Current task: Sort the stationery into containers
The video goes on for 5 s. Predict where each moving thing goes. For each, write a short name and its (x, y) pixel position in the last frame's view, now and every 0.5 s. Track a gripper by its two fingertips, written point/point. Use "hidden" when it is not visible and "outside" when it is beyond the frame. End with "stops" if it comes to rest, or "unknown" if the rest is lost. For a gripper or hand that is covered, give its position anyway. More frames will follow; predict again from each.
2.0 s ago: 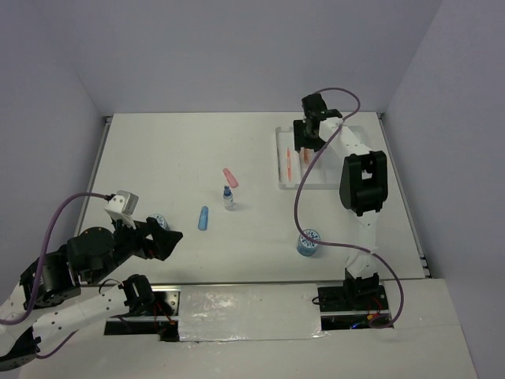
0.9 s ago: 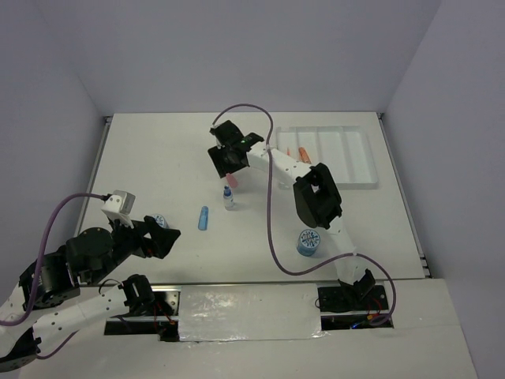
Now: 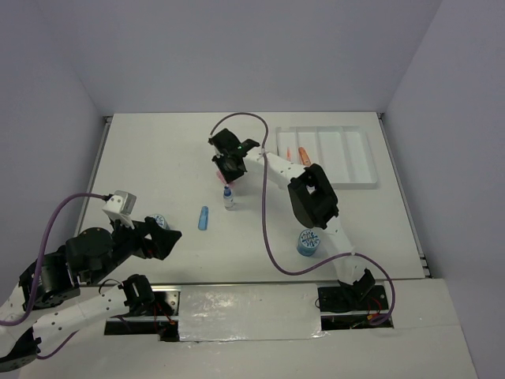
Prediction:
pink correction tape: (225, 179) (225, 179) (225, 179) (226, 179) (226, 175) (280, 154) (309, 147) (310, 151) stops
robot's left gripper: (156, 225)/(180, 232) (154, 225)/(179, 232) (154, 226)/(179, 233) (154, 226)/(178, 233) (153, 226)/(177, 233) (153, 226)/(176, 233) (154, 225)/(177, 233) (161, 223)/(188, 226) (177, 220)/(203, 217) (193, 224)/(211, 222) (194, 227)/(202, 227)
robot's right gripper: (228, 182)/(231, 180) (223, 172)/(230, 169) (223, 185)/(233, 179) (224, 183)/(229, 180) (224, 179)/(230, 176) (301, 145)/(307, 145) (304, 149)/(316, 148) (281, 150)/(301, 149) (261, 180)/(283, 175) (261, 193)/(283, 187) (254, 198)/(274, 190)

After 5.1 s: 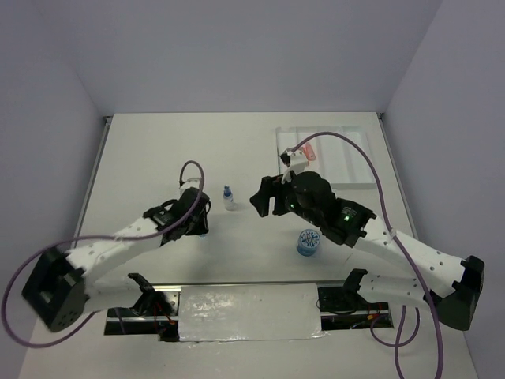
blue correction tape: (204, 223) (218, 215) (222, 216) (259, 171) (302, 149) (313, 159) (314, 170) stops
robot's left gripper: (198, 226)/(206, 225) (214, 217)/(221, 219) (219, 216)/(225, 219) (199, 208)/(223, 213) (149, 214)/(178, 219) (155, 216)/(181, 225) (155, 214)/(182, 223) (137, 211)/(166, 210) (138, 212)/(166, 211) (142, 212)/(170, 212) (144, 211)/(172, 213)
robot's right gripper: (251, 198)/(271, 192) (222, 205)/(239, 204) (217, 207)/(223, 206) (236, 182)/(238, 182) (308, 132)/(311, 132) (311, 158)/(313, 158) (304, 150)/(316, 150) (224, 184)/(241, 174) (213, 197)/(230, 187) (219, 199)/(233, 191) (224, 201)/(231, 197)

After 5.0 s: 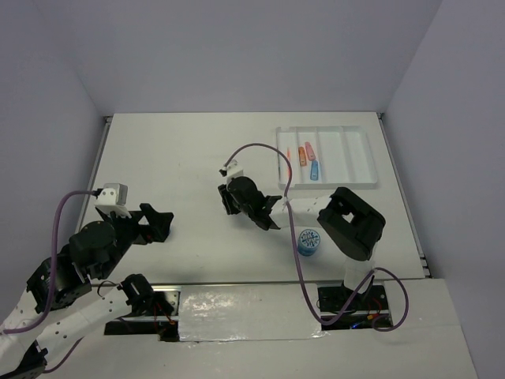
clear bottle with blue cap: hidden (242, 184) (322, 134) (333, 156) stops
round blue jar: (309, 242) (309, 242) (309, 242) (309, 242) (309, 242) (309, 242) (309, 242) (309, 242) (309, 242) (307, 242) (335, 165)
robot's right gripper: (224, 201)/(231, 197) (238, 182)/(246, 178) (320, 130)/(329, 130) (330, 155)/(338, 155) (326, 157)/(340, 157) (316, 161)/(341, 163) (301, 216)/(326, 216) (294, 227)/(319, 227) (297, 237)/(323, 239) (298, 239)/(317, 240) (334, 145)/(352, 154)

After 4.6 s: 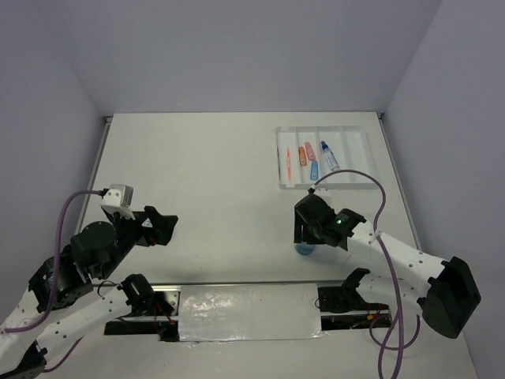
round blue jar: (306, 242) (342, 144) (356, 125) (357, 133) (356, 137) stops
robot's left gripper: (149, 212)/(176, 216) (146, 212)/(174, 214) (148, 212)/(175, 215) (150, 212)/(178, 216) (150, 212)/(178, 216) (105, 220)/(133, 203) (68, 244)/(87, 215) (76, 232)/(100, 207) (81, 227)/(106, 204) (88, 220)/(115, 200) (110, 209)/(139, 195)
robot's right gripper: (298, 236)/(318, 236) (342, 125)/(359, 135) (351, 125)/(366, 133) (350, 122)/(366, 129) (348, 118)/(369, 128) (225, 156)/(250, 148) (161, 221)/(177, 201) (146, 234)/(160, 212) (155, 236)/(165, 220) (236, 154)/(254, 148) (363, 142)/(379, 151)

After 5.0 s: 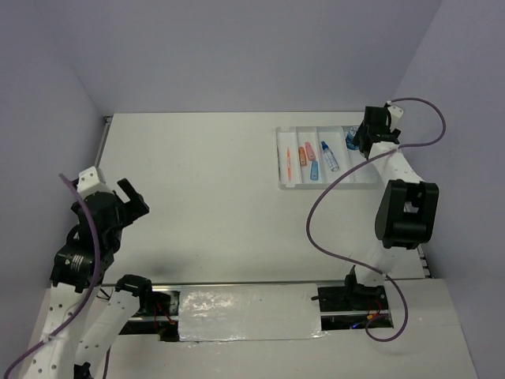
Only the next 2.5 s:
robot's left gripper: (110, 209)/(139, 195) (115, 208)/(144, 196) (116, 208)/(145, 197) (115, 208)/(144, 196) (107, 211)/(136, 196) (97, 214)/(127, 198)
robot's right gripper: (363, 142)/(379, 151) (354, 154)/(370, 161) (352, 153)/(372, 162) (354, 146)/(376, 158) (343, 162)/(373, 167) (357, 202)/(389, 203)

